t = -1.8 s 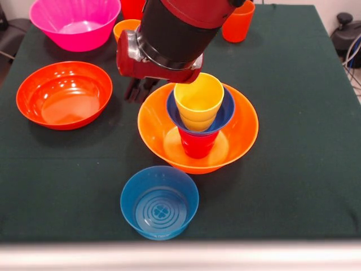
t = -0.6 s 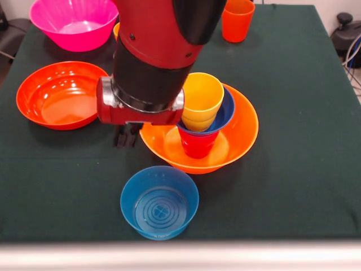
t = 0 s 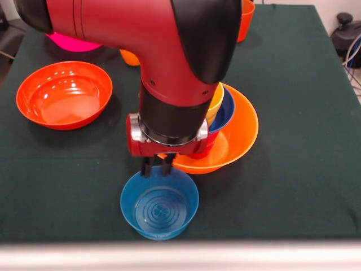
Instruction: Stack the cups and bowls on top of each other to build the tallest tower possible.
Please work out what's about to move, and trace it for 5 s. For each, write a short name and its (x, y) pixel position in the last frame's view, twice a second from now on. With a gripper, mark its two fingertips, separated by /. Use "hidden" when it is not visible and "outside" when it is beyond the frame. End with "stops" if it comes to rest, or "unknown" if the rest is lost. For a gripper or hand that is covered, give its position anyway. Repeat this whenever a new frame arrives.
translucent light blue bowl: (160, 203) (160, 203) (160, 203) (160, 203) (160, 203) (160, 203) (160, 203) (160, 203) (162, 202) (159, 209) (148, 213)
gripper: (163, 176)/(155, 176) (176, 182)/(150, 184) (181, 183)/(155, 186) (191, 175)/(165, 179) (197, 175)/(171, 179) (206, 182)/(179, 186) (212, 189)/(183, 193) (210, 197)/(183, 201) (218, 204)/(193, 208) (202, 212)/(202, 212) (191, 211)/(191, 211)

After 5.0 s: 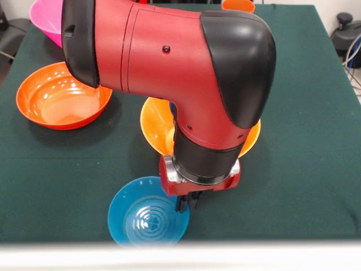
translucent light blue bowl: (148, 213) (111, 188) (72, 165) (71, 143) (131, 99) (163, 51) (192, 53) (213, 54) (202, 52) (168, 44) (162, 50)
gripper: (189, 210)/(189, 210) (153, 182)/(153, 182) (123, 165)/(123, 165) (120, 142)/(120, 142) (177, 87)/(177, 87) (206, 38)/(206, 38) (229, 27)/(229, 27) (253, 39)/(253, 39) (233, 32)/(233, 32) (207, 30)/(207, 30) (204, 35)/(204, 35)

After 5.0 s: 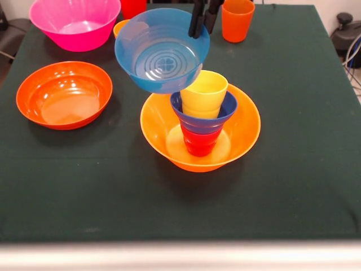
translucent light blue bowl: (162, 50) (167, 53) (164, 51) (169, 49) (190, 47) (197, 46) (190, 47) (185, 48) (186, 49) (195, 53) (207, 58)
gripper: (204, 35)/(204, 35) (209, 38)/(209, 38) (204, 37)/(204, 37) (205, 35)/(205, 35) (229, 32)/(229, 32) (235, 30)/(235, 30) (225, 33)/(225, 33) (221, 33)/(221, 33) (224, 36)/(224, 36) (233, 38)/(233, 38) (246, 38)/(246, 38)

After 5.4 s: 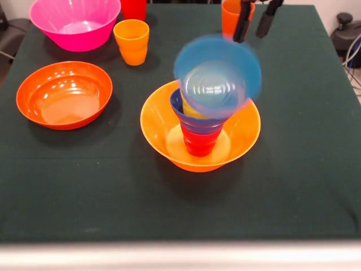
translucent light blue bowl: (218, 76) (297, 183) (285, 187) (286, 191) stops
gripper: (260, 36)/(246, 39) (262, 40)/(237, 45) (258, 41)/(233, 46) (256, 47)/(231, 52) (254, 74)/(230, 79) (230, 87)/(221, 89) (215, 85)/(215, 85) (206, 83)/(206, 83) (206, 82)/(206, 82) (215, 81)/(215, 81) (212, 78)/(212, 78)

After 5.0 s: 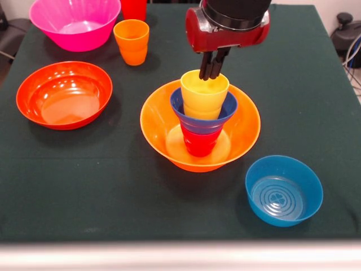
gripper: (212, 78)/(212, 78) (204, 73)/(204, 73) (203, 76)/(203, 76) (202, 81)/(202, 81) (202, 82)/(202, 82) (201, 86)/(201, 86) (199, 92)/(199, 92) (198, 92)/(198, 92) (191, 92)/(191, 92) (198, 88)/(198, 88) (209, 81)/(209, 81)

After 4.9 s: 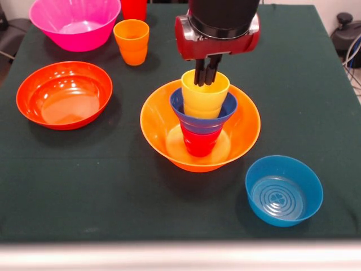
gripper: (207, 83)/(207, 83) (214, 74)/(214, 74) (215, 67)/(215, 67) (227, 61)/(227, 61) (277, 68)/(277, 68) (328, 97)/(322, 98) (322, 104)/(296, 105) (296, 111)/(270, 111) (290, 112)/(263, 112) (291, 113)/(264, 112) (292, 126)/(264, 126)

